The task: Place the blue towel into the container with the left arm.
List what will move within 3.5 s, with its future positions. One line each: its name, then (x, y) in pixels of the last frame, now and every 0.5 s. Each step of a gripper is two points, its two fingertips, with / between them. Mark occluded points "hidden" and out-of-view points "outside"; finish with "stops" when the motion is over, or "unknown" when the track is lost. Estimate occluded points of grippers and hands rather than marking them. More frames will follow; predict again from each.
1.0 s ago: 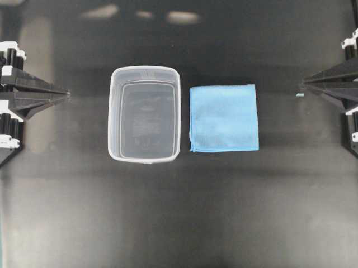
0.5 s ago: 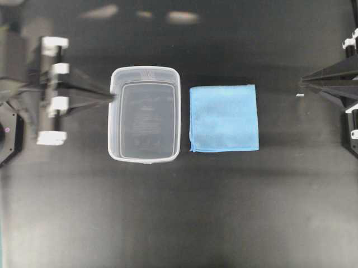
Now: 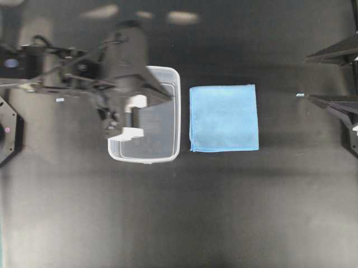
blue towel: (224, 118) (224, 118) (224, 118) (224, 118) (228, 118) (178, 98) (164, 100) (151, 103)
robot's left gripper: (171, 92)/(172, 98) (216, 81)/(220, 121) (230, 98)/(231, 134) (224, 105)/(225, 134) (235, 111)/(234, 116) (178, 84)/(178, 90) (148, 91)/(148, 97) (146, 87)/(146, 106)
robot's right gripper: (313, 103)/(308, 55) (330, 99)/(324, 51) (328, 101)/(322, 53) stops

